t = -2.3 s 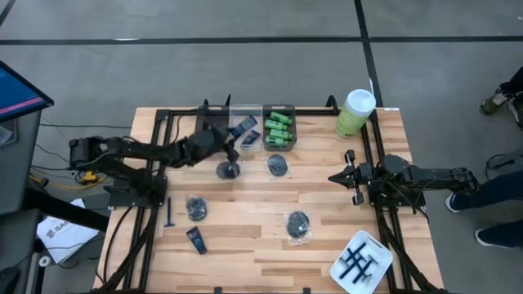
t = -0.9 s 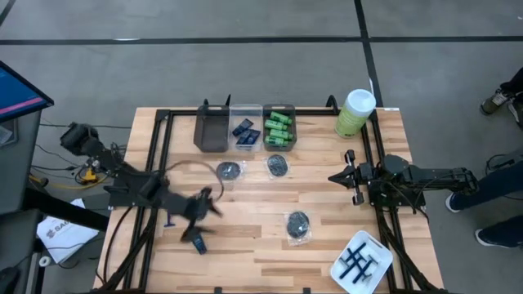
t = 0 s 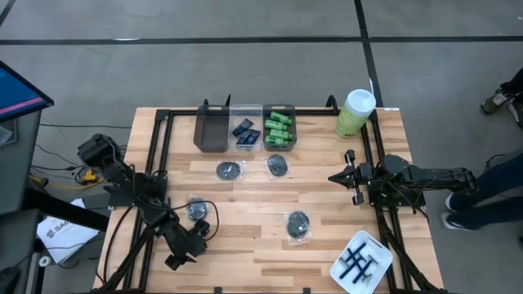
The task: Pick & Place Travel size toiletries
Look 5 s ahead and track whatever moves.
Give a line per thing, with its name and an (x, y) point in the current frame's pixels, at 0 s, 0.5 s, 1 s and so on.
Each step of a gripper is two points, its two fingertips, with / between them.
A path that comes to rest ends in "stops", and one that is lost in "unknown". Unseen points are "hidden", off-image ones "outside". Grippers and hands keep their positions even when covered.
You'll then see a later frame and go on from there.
dark blue tube: (196, 240) hidden hidden hidden (240, 149) (245, 126) (248, 128) stops
robot's left gripper: (205, 250)/(195, 263) (206, 250)/(199, 258) (208, 251)/(202, 258) (238, 203)/(237, 212) (245, 130)/(248, 137) (248, 116)/(251, 122) (238, 121)/(246, 137) (205, 171)/(213, 183) (178, 194)/(192, 202) (165, 208)/(179, 216) (160, 215)/(173, 224)

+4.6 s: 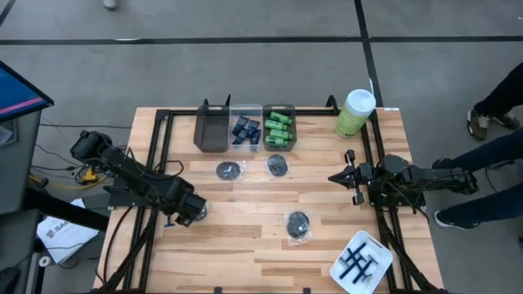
blue disposable razor: (169, 213) (169, 213) (169, 213) (174, 215) hidden (175, 226) (172, 245) stops
plastic-wrapped dark disc: (196, 208) (196, 208) (196, 208) (197, 208) (199, 206) (206, 197) (211, 190) stops
robot's left gripper: (162, 212)/(175, 221) (162, 214)/(175, 224) (163, 217)/(176, 226) (173, 223)/(184, 231) (178, 223)/(184, 227) (183, 224)/(187, 227) (189, 231)/(191, 234) (180, 238)/(182, 241) (177, 239)/(180, 243) stops

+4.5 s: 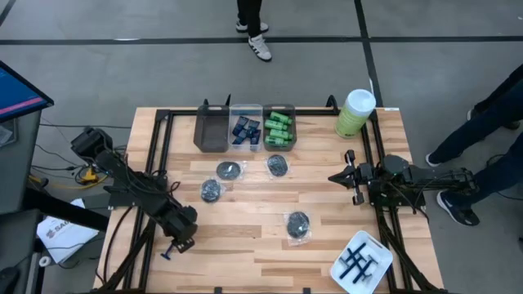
blue disposable razor: (172, 245) (172, 245) (172, 246) (172, 246) (172, 245) (174, 243) (201, 229) (234, 207) (265, 197) (294, 201) (320, 210)
robot's left gripper: (175, 239)/(180, 245) (175, 238)/(179, 244) (175, 239)/(177, 243) (173, 235)/(178, 240) (172, 235)/(177, 241) (176, 237)/(176, 238) (204, 220)/(205, 220) (237, 199)/(237, 200) (263, 180)/(263, 181) (294, 194)/(294, 195) (320, 204)/(320, 205)

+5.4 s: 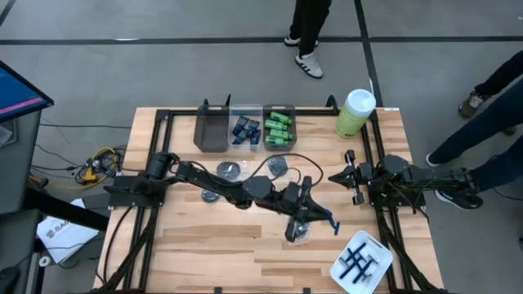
blue disposable razor: (332, 222) (335, 230) (339, 238) (340, 240) (341, 237) (341, 239) (340, 242) (337, 250) (337, 248) (337, 248) (336, 239)
robot's left gripper: (331, 217)/(330, 218) (338, 226)/(338, 227) (339, 236)/(339, 238) (337, 241)/(337, 242) (338, 236)/(338, 237) (339, 235)/(338, 236) (339, 239)/(338, 241) (336, 247)/(336, 248) stops

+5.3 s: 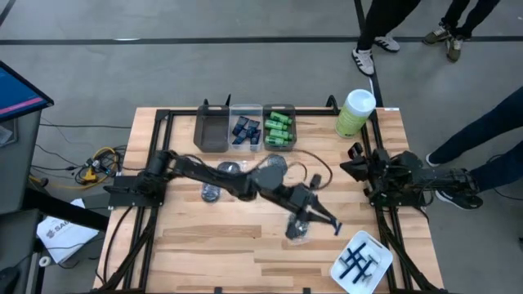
blue disposable razor: (335, 225) (311, 209) (287, 194) (263, 178) (264, 178) (264, 176) (265, 173) (272, 174) (292, 182) (313, 190) hidden
robot's left gripper: (334, 223)/(334, 224) (287, 180)/(287, 182) (253, 164)/(253, 165) (261, 171)/(261, 172) (262, 172)/(262, 173) (262, 172)/(262, 173) (263, 166)/(262, 167) (262, 165)/(262, 166) (259, 161)/(258, 167) (234, 160)/(233, 169) (230, 164)/(228, 172)
robot's right gripper: (341, 166)/(341, 166) (373, 147)/(373, 147) (383, 124)/(383, 124) (305, 145)/(306, 137) (260, 171)/(260, 158) (267, 174)/(265, 161) (263, 182)/(261, 169) (261, 174)/(260, 168) (262, 166)/(262, 165) (308, 175)/(308, 174) (353, 245)/(353, 244)

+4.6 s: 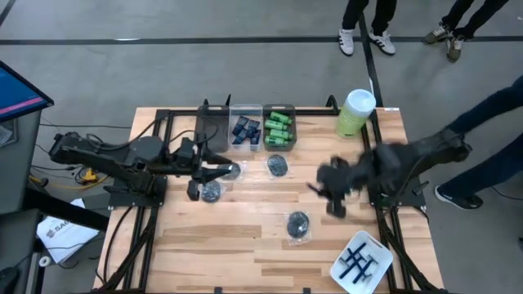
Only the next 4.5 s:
blue disposable razor: (317, 191) hidden hidden hidden (355, 278) stops
plastic-wrapped dark disc: (298, 225) (298, 225) (298, 225) (298, 225) (298, 225) hidden hidden hidden (297, 220) (288, 204)
robot's left gripper: (232, 161)/(231, 169) (230, 164)/(228, 172) (230, 164)/(228, 172) (229, 166)/(228, 175) (223, 165)/(221, 173) (218, 162)/(216, 170) (218, 163)/(216, 171) (218, 163)/(216, 171) (219, 163)/(217, 171) (230, 174)/(227, 182)
robot's right gripper: (317, 193)/(317, 192) (359, 252)/(359, 251) (370, 263)/(366, 254) (364, 262)/(359, 242) (305, 215)/(317, 204) (302, 240)/(313, 228) (302, 246)/(311, 237) (307, 240)/(308, 239) (306, 236)/(306, 236) (298, 214)/(298, 214)

